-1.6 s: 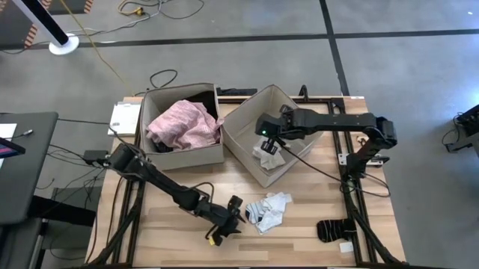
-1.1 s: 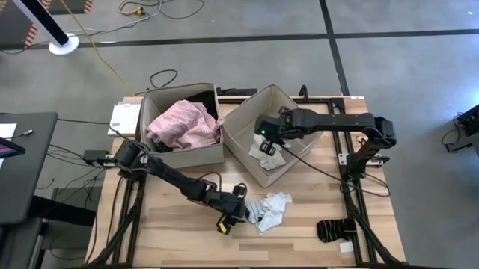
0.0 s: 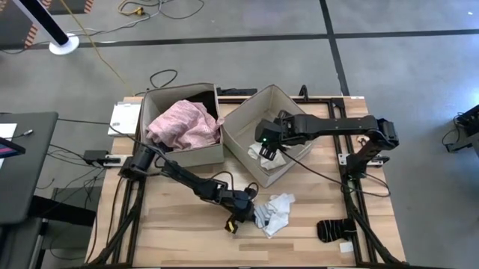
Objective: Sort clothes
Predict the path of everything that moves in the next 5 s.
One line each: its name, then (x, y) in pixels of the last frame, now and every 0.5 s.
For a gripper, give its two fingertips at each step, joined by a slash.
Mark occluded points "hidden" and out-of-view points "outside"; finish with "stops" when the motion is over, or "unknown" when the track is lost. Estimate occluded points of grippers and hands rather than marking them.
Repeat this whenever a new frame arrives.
white striped sock: (263, 214) (255, 209) (246, 205) (239, 197) (236, 183) (234, 179) (234, 178) (244, 157) (259, 127) (264, 125) (266, 133)
striped sock with black patch: (266, 214) (254, 216) (243, 218) (237, 219) stops
plain white sock: (278, 214) (268, 214) (258, 214) (252, 215) stops
robot's left gripper: (252, 219)/(250, 222) (246, 219)/(246, 219) (241, 204)/(241, 204) (229, 190)/(229, 190) (231, 178)/(231, 178) (230, 181)/(230, 182) (226, 184)/(225, 189) (215, 179)/(214, 193) (218, 198)/(215, 212) (219, 208)/(215, 221) (224, 221)/(220, 234)
robot's right gripper: (265, 141)/(271, 129) (268, 145)/(274, 132) (264, 168)/(268, 152) (260, 193)/(262, 176) (244, 195)/(249, 179) (234, 185)/(238, 176) (236, 176)/(236, 176) (247, 151)/(247, 151) (264, 124)/(264, 124) (271, 121)/(271, 121) (273, 129)/(273, 129)

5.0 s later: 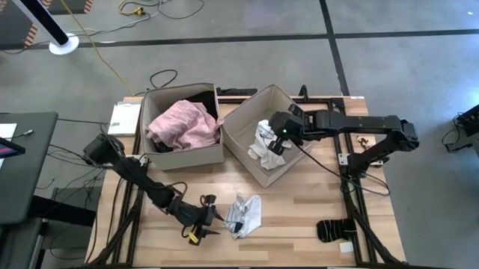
white striped sock: (266, 133) (266, 134) (266, 135) (266, 137) (267, 139) (269, 145) (272, 149) stops
striped sock with black patch: (237, 216) (238, 216) (240, 217) (241, 217) (239, 217) (235, 213) (233, 206) (233, 203) (231, 203) (228, 205) (228, 206)
robot's left gripper: (224, 221)/(220, 234) (226, 212)/(224, 224) (227, 214)/(225, 224) (231, 215)/(230, 220) (230, 218)/(230, 218) (225, 213)/(225, 213) (222, 204)/(222, 204) (222, 200)/(222, 200) stops
robot's right gripper: (273, 129)/(273, 129) (271, 130)/(271, 130) (270, 131)/(270, 131) (272, 133)/(272, 133) (278, 138)/(278, 137) (272, 138)/(278, 129) (256, 146)/(260, 136) (250, 178)/(250, 166) (239, 194)/(238, 183) (231, 207)/(230, 195) (229, 205)/(228, 202)

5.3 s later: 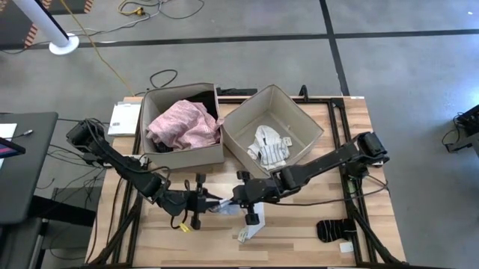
striped sock with black patch: (229, 206) (245, 179) (260, 152) (275, 134) (283, 138) stops
robot's left gripper: (223, 199)/(223, 201) (222, 192)/(221, 205) (214, 200)/(212, 211) (216, 208)/(214, 220) (219, 212)/(217, 223) (219, 212)/(217, 223) (219, 212)/(217, 222) (220, 209)/(219, 220) (222, 208)/(220, 219) stops
robot's right gripper: (229, 204)/(229, 204) (240, 187)/(240, 187) (265, 142)/(265, 142) (276, 132)/(276, 132) (276, 137)/(281, 130) (285, 155)/(287, 143) (307, 208)/(308, 194) (315, 234)/(319, 219) (321, 244)/(326, 230) (320, 237)/(323, 230) (293, 228)/(293, 228)

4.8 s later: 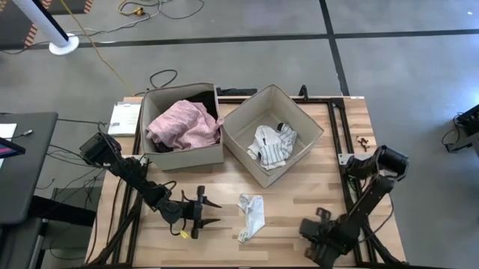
black sock with thin stripes: hidden hidden (248, 218) (244, 217) (242, 220) (231, 207) (216, 177) (193, 126) (177, 109) (172, 107) (173, 109)
robot's left gripper: (222, 208)/(220, 219) (229, 216)/(226, 228) (241, 209)/(236, 225) (246, 214)/(240, 228) (242, 222)/(242, 222) (238, 212)/(238, 212) (218, 167)/(218, 167) (192, 113)/(192, 113) (170, 93)/(170, 93) (169, 98)/(169, 98) (170, 101)/(175, 106)
robot's right gripper: (309, 233)/(309, 232) (268, 223)/(268, 223) (251, 222)/(251, 222) (247, 222)/(247, 222) (247, 220)/(247, 220) (253, 222)/(252, 217) (260, 225)/(258, 210) (258, 229)/(256, 216) (257, 234)/(255, 221) (256, 234)/(255, 220) (257, 221)/(258, 209)

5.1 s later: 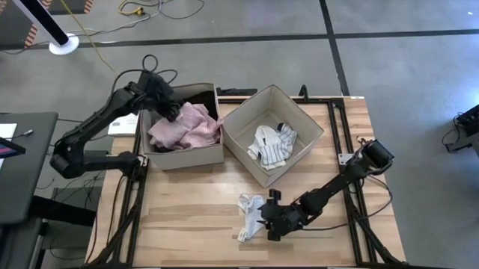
plain white sock: (252, 216) (249, 217) (245, 220) (237, 211) (230, 202) (222, 194) (225, 190) (228, 187) (233, 178) (247, 146) (262, 127)
robot's left gripper: (169, 100)/(175, 106) (164, 96)/(171, 104) (164, 113)/(166, 124) (167, 131)/(165, 143) (187, 147)/(182, 158) (208, 166)/(198, 181) (223, 182)/(213, 197) (229, 184)/(226, 189) (234, 176)/(234, 176) (241, 134)/(241, 134) (268, 120)/(268, 120)
robot's right gripper: (257, 221)/(258, 209) (254, 221)/(255, 210) (251, 220)/(251, 220) (239, 223)/(239, 223) (230, 209)/(230, 209) (221, 188)/(221, 188) (221, 178)/(221, 178) (224, 186)/(224, 186) (237, 199)/(237, 193) (261, 226)/(262, 211) (275, 244)/(275, 228)

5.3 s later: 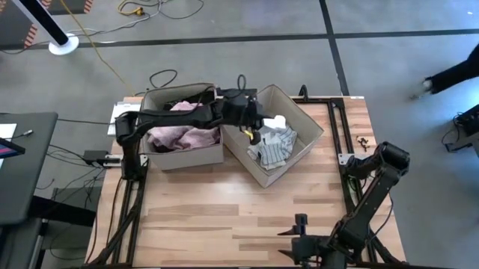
plain white sock: (273, 125) (268, 135) (263, 139) stops
robot's left gripper: (274, 121)/(274, 121) (264, 127)/(265, 135) (262, 124)/(261, 137) (222, 135)/(220, 149) (187, 128)/(189, 142) (194, 161)/(193, 174) (197, 173)/(195, 186) (191, 166)/(190, 178) (179, 182)/(172, 194) (183, 189)/(176, 200) (184, 189)/(177, 200)
robot's right gripper: (278, 250)/(277, 234) (279, 249)/(279, 234) (279, 243)/(278, 229) (306, 236)/(302, 223) (330, 220)/(324, 207) (340, 223)/(332, 212) (328, 212)/(320, 202) (314, 200)/(307, 190) (308, 188)/(303, 181) (305, 185)/(301, 179) (299, 176)/(296, 170)

